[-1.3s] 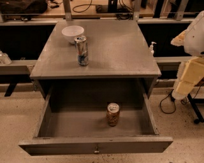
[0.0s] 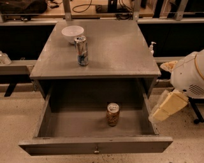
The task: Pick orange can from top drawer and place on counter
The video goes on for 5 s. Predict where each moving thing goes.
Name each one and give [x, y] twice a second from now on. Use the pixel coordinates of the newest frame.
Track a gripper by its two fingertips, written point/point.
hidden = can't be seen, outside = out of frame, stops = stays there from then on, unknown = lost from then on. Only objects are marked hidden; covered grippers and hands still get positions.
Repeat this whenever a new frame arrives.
orange can: [113, 114] [113, 114] [113, 114] [113, 114] [113, 114] [113, 114] [114, 113] [117, 107] [126, 94] [139, 78] [144, 68]
robot gripper: [152, 120]/[161, 66] [135, 126]/[142, 75] [119, 133]/[122, 84] [111, 133]/[118, 90] [104, 133]/[113, 95] [105, 128]/[115, 96] [107, 120]/[115, 99] [110, 109]/[117, 96] [120, 95]/[127, 82] [135, 80]/[139, 65] [140, 69]/[144, 53]

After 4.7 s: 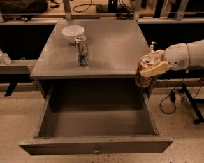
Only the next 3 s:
orange can: [145, 72] [143, 65] [137, 54] [134, 51] [129, 55] [129, 53] [129, 52]
robot gripper: [141, 74]/[145, 58] [139, 67]/[143, 51] [133, 55]/[138, 39] [128, 50]/[133, 37] [123, 53]/[128, 42] [123, 53]/[129, 41] [122, 57]/[129, 40]

